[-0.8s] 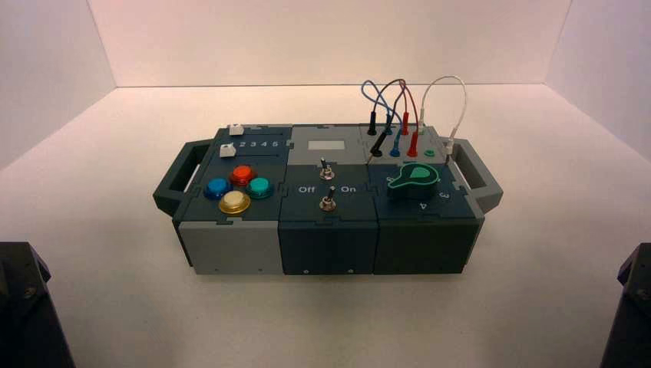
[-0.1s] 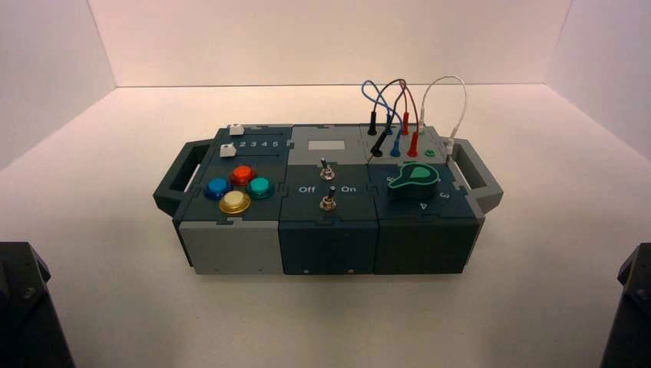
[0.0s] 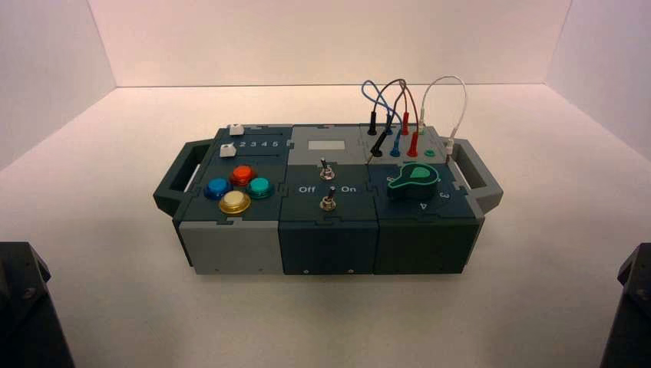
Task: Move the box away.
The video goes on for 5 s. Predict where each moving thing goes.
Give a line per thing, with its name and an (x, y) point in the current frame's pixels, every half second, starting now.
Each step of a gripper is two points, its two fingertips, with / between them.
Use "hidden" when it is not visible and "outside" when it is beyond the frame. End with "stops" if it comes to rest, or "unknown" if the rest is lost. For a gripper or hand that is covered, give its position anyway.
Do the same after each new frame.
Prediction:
grey control box with buttons: (329, 197) (329, 197) (329, 197) (329, 197) (329, 197) (329, 197) (329, 197) (329, 190) (329, 173) (329, 156) (329, 145)
robot's left gripper: outside outside outside (235, 99)/(235, 99) (230, 192)/(230, 192) (234, 230)/(234, 230) (253, 258)/(253, 258) (265, 231)/(265, 231) (251, 201)/(251, 201) (261, 182)/(261, 182) (257, 151)/(257, 151)
robot's right gripper: outside outside (514, 21)/(515, 21) (409, 134)/(409, 134) (398, 249)/(398, 249) (398, 262)/(399, 262) (398, 259)/(399, 259) (405, 249)/(405, 249) (398, 234)/(398, 234) (398, 193)/(398, 193) (388, 181)/(388, 181)

